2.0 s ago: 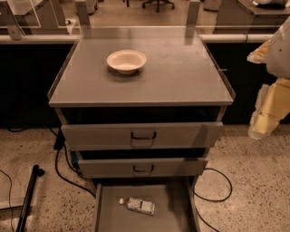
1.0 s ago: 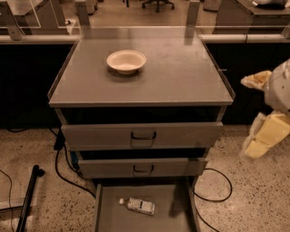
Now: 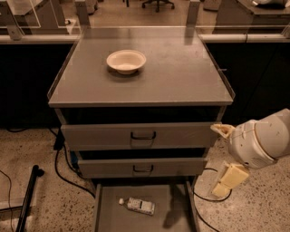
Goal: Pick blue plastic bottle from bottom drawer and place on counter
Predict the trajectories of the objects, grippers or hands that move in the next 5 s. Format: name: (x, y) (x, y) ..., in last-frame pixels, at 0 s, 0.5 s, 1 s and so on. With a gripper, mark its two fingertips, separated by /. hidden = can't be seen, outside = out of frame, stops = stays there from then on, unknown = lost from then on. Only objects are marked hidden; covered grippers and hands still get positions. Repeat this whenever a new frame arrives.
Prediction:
robot gripper: (211, 127)/(214, 196) (207, 126)/(211, 198) (202, 126)/(208, 201) (190, 138)/(194, 206) (179, 149)/(181, 210) (178, 151)/(176, 209) (173, 154)/(170, 211) (166, 159)/(162, 212) (164, 164)/(156, 213) (163, 168)/(155, 214) (161, 172)/(154, 216)

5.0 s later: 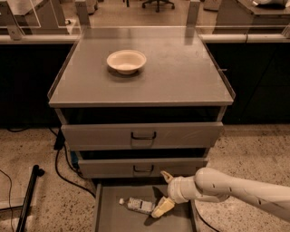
robot gripper: (161, 172)/(154, 216) (159, 179)/(150, 221) (157, 186)/(146, 225) (155, 192)/(143, 229) (153, 195)/(140, 229) (153, 192)/(140, 225) (155, 193)/(141, 225) (152, 196)/(142, 220) (149, 198)/(142, 214) stops

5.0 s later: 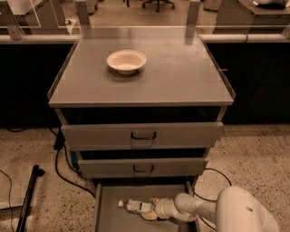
clear plastic bottle with blue label: (137, 207) (141, 204) (145, 202) (151, 197) (161, 190) (162, 188) (162, 188) (166, 178) (170, 169) (175, 157) (179, 145)
robot gripper: (149, 200)/(142, 216) (153, 197)/(146, 214) (158, 194)/(151, 212) (163, 190)/(157, 208) (171, 184)/(166, 203) (172, 181)/(166, 201) (172, 181)/(166, 200) (177, 170)/(171, 191) (183, 159)/(176, 182) (188, 146)/(181, 171) (193, 134)/(186, 159)

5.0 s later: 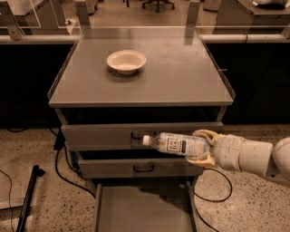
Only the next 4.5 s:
clear plastic bottle with blue label: (179, 145) (177, 131) (180, 111) (178, 94) (175, 76) (173, 65) (172, 67) (176, 67) stops
robot gripper: (193, 134)/(186, 159) (191, 120)/(185, 146) (194, 98)/(188, 125) (193, 81)/(186, 108) (193, 63)/(184, 91) (192, 54)/(181, 80) (190, 62)/(175, 82) (193, 63)/(177, 82) (193, 64)/(178, 82) (195, 63)/(179, 81)

